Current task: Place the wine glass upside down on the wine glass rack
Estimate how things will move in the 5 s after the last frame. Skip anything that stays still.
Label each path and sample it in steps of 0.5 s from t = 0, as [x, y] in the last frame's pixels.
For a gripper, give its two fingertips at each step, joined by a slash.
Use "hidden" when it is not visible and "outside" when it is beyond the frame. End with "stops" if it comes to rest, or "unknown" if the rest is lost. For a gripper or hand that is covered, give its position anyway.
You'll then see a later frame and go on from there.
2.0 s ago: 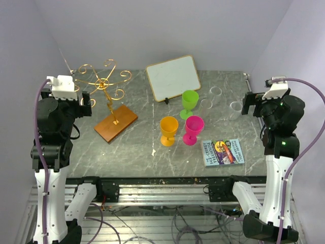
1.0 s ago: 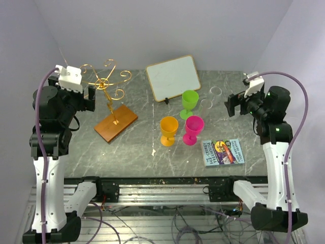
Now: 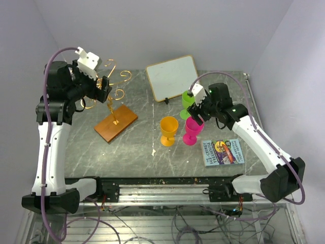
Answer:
clear champagne flute: hidden hidden hidden [204, 111] [206, 110] [224, 91] [210, 65] [198, 52] [187, 54] [177, 56] [172, 61]
robot's left gripper: [95, 77]/[112, 88] [102, 78]/[119, 90] [104, 79]/[121, 91] [104, 79]/[120, 92] [105, 79]/[121, 92] [95, 70]/[115, 80] [93, 69]/[114, 77] [94, 70]/[114, 76] [124, 69]/[138, 74] [136, 62]/[146, 66] [139, 64]/[143, 66]
robot's right gripper: [192, 118]/[201, 107] [198, 122]/[204, 115] [197, 116]/[204, 109] [200, 112]/[201, 111] [206, 112]/[207, 111] [224, 95]/[225, 93] [215, 66]/[217, 64] [201, 55]/[202, 53] [192, 53]/[193, 52] [186, 59]/[187, 57] [184, 63]/[184, 62]

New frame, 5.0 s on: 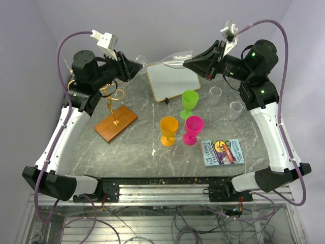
clear champagne flute: [172, 61] [172, 62] [156, 56] [140, 51] [91, 41] [50, 49] [60, 66] hidden hidden hidden [93, 74]
robot's left gripper: [139, 64]/[143, 66] [140, 64]/[143, 65] [139, 64]/[139, 64] [111, 55]/[111, 55] [49, 41]/[49, 41] [20, 47]/[20, 47] [51, 66]/[51, 66] [68, 68]/[68, 68] [84, 68]/[84, 68] [90, 66]/[90, 66] [86, 64]/[86, 64]
robot's right gripper: [184, 63]/[184, 61] [184, 65]/[184, 63] [183, 71]/[186, 63] [191, 72]/[202, 54] [193, 81]/[207, 64] [188, 111]/[195, 93] [187, 116]/[193, 98] stops

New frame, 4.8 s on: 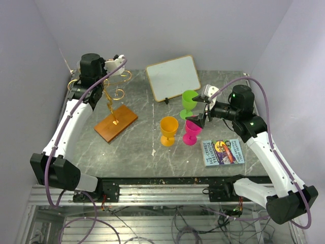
clear champagne flute: [94, 75] [91, 73] [89, 72] [87, 72] [85, 73] [86, 75] hidden hidden hidden hidden hidden
pink plastic wine glass: [193, 130] [193, 130] [193, 130] [193, 130] [193, 130] [193, 130] [193, 130] [193, 130] [193, 130] [193, 130] [199, 119]
robot's left gripper: [88, 66]/[88, 66] [85, 65]/[85, 65] [84, 65]/[84, 65] [81, 66]/[81, 66] [79, 67]/[79, 67] [81, 70]/[82, 71] [78, 67]/[83, 74] [75, 71]/[81, 78] [72, 69]/[91, 82] [73, 67]/[96, 79] [75, 68]/[98, 79]
robot's right gripper: [186, 117]/[192, 99] [186, 117]/[192, 99] [186, 118]/[192, 100] [186, 118]/[192, 100] [186, 118]/[192, 100] [186, 118]/[192, 100] [186, 119]/[192, 101] [188, 115]/[196, 98] [196, 117]/[204, 105] [199, 123]/[203, 118] [200, 122]/[201, 120]

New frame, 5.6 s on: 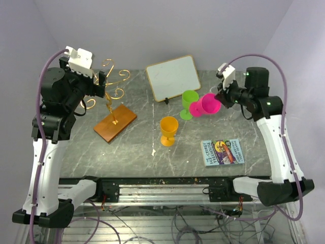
pink plastic wine glass: [206, 105] [193, 80] [186, 67] [184, 66] [183, 67] [168, 62] [141, 51] [106, 39] [90, 36] [92, 43] [97, 55]
robot's left gripper: [83, 68]/[106, 77] [110, 70]/[127, 77] [144, 64]/[156, 68] [155, 67]/[161, 69] [160, 68]/[160, 68] [155, 66]/[155, 66] [122, 51]/[122, 51] [74, 40]/[74, 40] [62, 34]/[62, 34] [77, 37]/[77, 37] [85, 46]/[85, 46]
robot's right gripper: [215, 97]/[215, 96] [209, 71]/[210, 70] [202, 58]/[203, 57] [202, 58]/[203, 57] [201, 58]/[202, 57] [199, 67]/[208, 55] [205, 86]/[219, 66] [196, 123]/[203, 106] [193, 126]/[200, 108] [192, 128]/[198, 111] [192, 129]/[198, 111]

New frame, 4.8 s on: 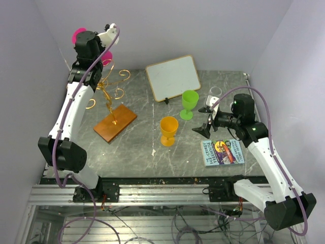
pink plastic wine glass: [95, 50] [99, 61] [103, 70] [106, 75] [107, 78] [108, 80] [110, 81] [112, 79] [115, 75] [116, 73] [115, 72]
robot's left gripper: [81, 40]/[81, 40] [89, 52]/[89, 52] [94, 56]/[94, 56] [98, 61]/[98, 61] [99, 64]/[99, 64] [101, 65]/[101, 65] [102, 67]/[102, 67] [104, 65]/[104, 65] [107, 61]/[107, 61] [108, 58]/[108, 58] [105, 58]/[105, 58]

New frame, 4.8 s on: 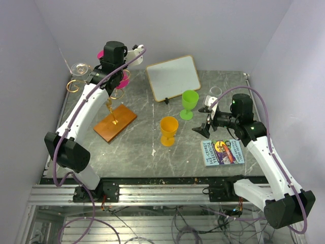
pink plastic wine glass: [115, 72] [114, 73] [113, 76] [111, 78] stops
robot's left gripper: [107, 57]/[107, 57] [106, 59]/[106, 59] [105, 63]/[105, 63] [103, 65]/[104, 66] [101, 65]/[103, 68] [98, 64]/[101, 71] [100, 66]/[107, 75] [102, 70]/[120, 85] [95, 70]/[115, 84] stops
robot's right gripper: [192, 129]/[198, 111] [192, 129]/[198, 111] [192, 129]/[198, 111] [192, 129]/[198, 111] [192, 128]/[198, 111] [192, 128]/[199, 110] [192, 127]/[199, 110] [180, 113]/[187, 98] [172, 121]/[177, 110] [171, 122]/[173, 116] [171, 121]/[173, 117]

